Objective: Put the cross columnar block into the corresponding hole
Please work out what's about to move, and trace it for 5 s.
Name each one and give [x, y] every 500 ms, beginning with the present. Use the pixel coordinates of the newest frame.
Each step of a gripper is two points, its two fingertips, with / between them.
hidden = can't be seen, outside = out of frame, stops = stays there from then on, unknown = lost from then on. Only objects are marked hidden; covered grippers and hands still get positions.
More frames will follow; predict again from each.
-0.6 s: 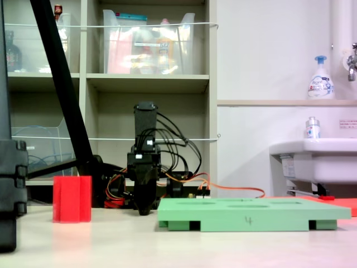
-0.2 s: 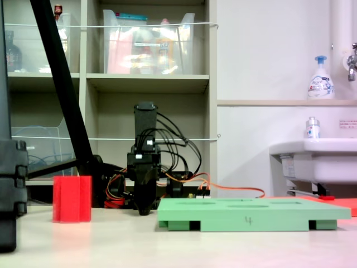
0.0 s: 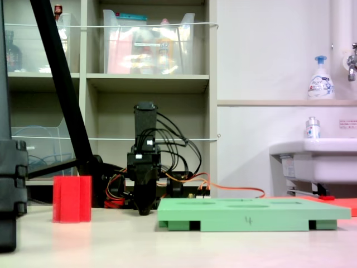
red cross-shaped block: [72, 199] [72, 199] [72, 199] [72, 199] [72, 199] [72, 199] [72, 199] [75, 198] [76, 189] [126, 167] [199, 168]
gripper: [151, 240]/[153, 222] [148, 240]/[150, 222] [128, 235]/[137, 222] [125, 177]/[142, 169] [117, 161]/[128, 161] [108, 172]/[115, 177] [106, 181]/[111, 193] [106, 188]/[110, 199] [108, 177]/[113, 182] [131, 161]/[156, 159] [176, 164]/[213, 165]

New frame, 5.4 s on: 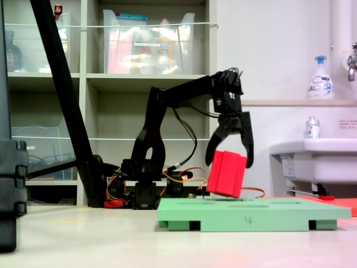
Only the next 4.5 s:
red cross-shaped block: [227, 174] [237, 180] [239, 187] [237, 192] [233, 197] stops
gripper: [197, 167]/[232, 169] [209, 173]/[242, 175] [211, 181]/[244, 184] [211, 185]/[245, 188] [195, 162]/[246, 163] [151, 133]/[178, 109] [145, 187]/[154, 164] [147, 236]/[151, 214] [148, 240]/[149, 221] [148, 240]/[149, 222]

